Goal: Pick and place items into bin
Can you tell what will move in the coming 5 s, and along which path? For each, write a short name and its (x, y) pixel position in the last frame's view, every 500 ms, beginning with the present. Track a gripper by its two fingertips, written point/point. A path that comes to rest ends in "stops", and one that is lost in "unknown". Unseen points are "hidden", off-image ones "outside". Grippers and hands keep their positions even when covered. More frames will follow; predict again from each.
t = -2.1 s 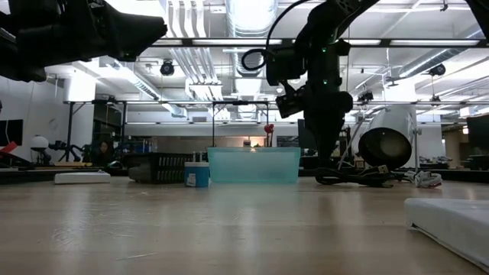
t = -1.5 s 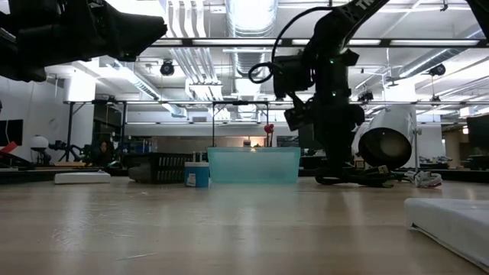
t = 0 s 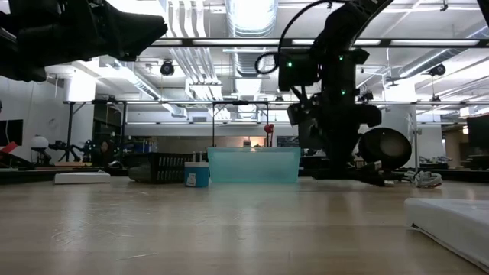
thick black bundled cable: (346, 173) (310, 147) (267, 117) (258, 102) (265, 104) (264, 113) (263, 126) (263, 134) (263, 134) (259, 145) (258, 148)
robot's right gripper: (334, 176)/(333, 176) (293, 140)/(293, 140) (254, 100)/(254, 100) (251, 79)/(251, 79) (261, 92)/(261, 92) (259, 93)/(259, 93) (257, 113)/(257, 113) (255, 128)/(255, 128) (253, 124)/(253, 124) (251, 124)/(255, 124) (269, 109)/(274, 111)

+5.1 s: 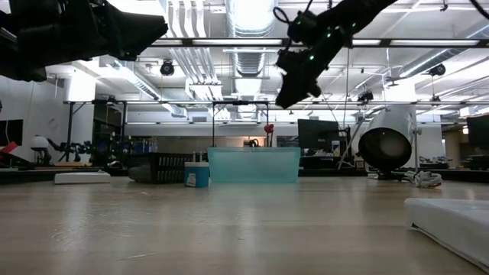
white bundled cable: (419, 179) (419, 179) (419, 179) (419, 179) (419, 179) (418, 179) (417, 179) (408, 176) (365, 159) (322, 143) (287, 129)
robot's right gripper: (277, 105)/(281, 108) (321, 114)/(326, 117) (395, 144)/(399, 144) (409, 166)/(416, 164) (406, 176)/(416, 173) (419, 184)/(428, 182) (419, 187)/(422, 187) (370, 183)/(371, 183) (309, 155)/(309, 156) (279, 127)/(279, 127) (267, 110)/(268, 110)

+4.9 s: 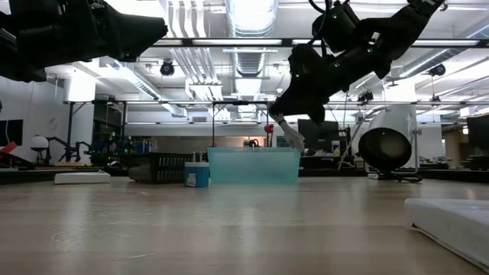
white bundled cable: (288, 131) (280, 121) (273, 110) (272, 106) (272, 105) (272, 105) (272, 105) (271, 105) (269, 105) (268, 113) (267, 123)
robot's left gripper: (165, 30)/(162, 25) (165, 30)/(163, 25) (165, 30)/(163, 24) (165, 29)/(163, 24) (165, 35)/(162, 28) (142, 59)/(135, 51) (131, 78)/(124, 72) stops
robot's right gripper: (269, 112)/(269, 112) (265, 105)/(265, 105) (262, 92)/(263, 93) (263, 87)/(264, 87) (263, 87)/(263, 88) (263, 87)/(263, 88) (263, 87)/(263, 88) (263, 87)/(263, 88) (261, 87)/(261, 87) (249, 112)/(249, 112) (247, 113)/(248, 113)

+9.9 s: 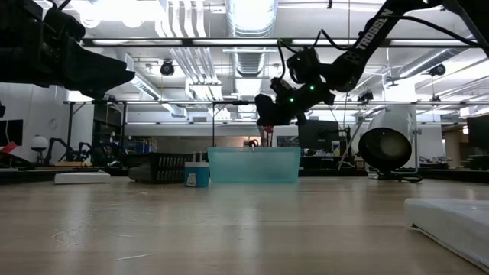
robot's right gripper: (257, 124)/(261, 124) (257, 129)/(262, 130) (273, 119)/(277, 121) (313, 121)/(316, 123) (336, 134)/(339, 136) (369, 133)/(371, 133) (392, 149)/(399, 149) (406, 165)/(420, 162) (404, 172)/(419, 170) (407, 183)/(423, 181) (405, 179)/(421, 178)

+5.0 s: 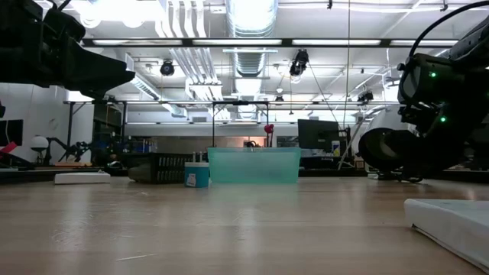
thin black bundled cable: (398, 176) (398, 176) (397, 176) (390, 174) (359, 154) (328, 128) (306, 104) (289, 80) (268, 92) (253, 119) (248, 137)
robot's right gripper: (405, 179)/(421, 178) (409, 180)/(418, 180) (416, 183)/(417, 183) (411, 183)/(411, 183) (374, 154)/(374, 154) (349, 131)/(349, 131) (330, 115)/(330, 115) (304, 87)/(304, 87) (290, 104)/(290, 104) (267, 127)/(268, 127) (270, 139)/(270, 139)

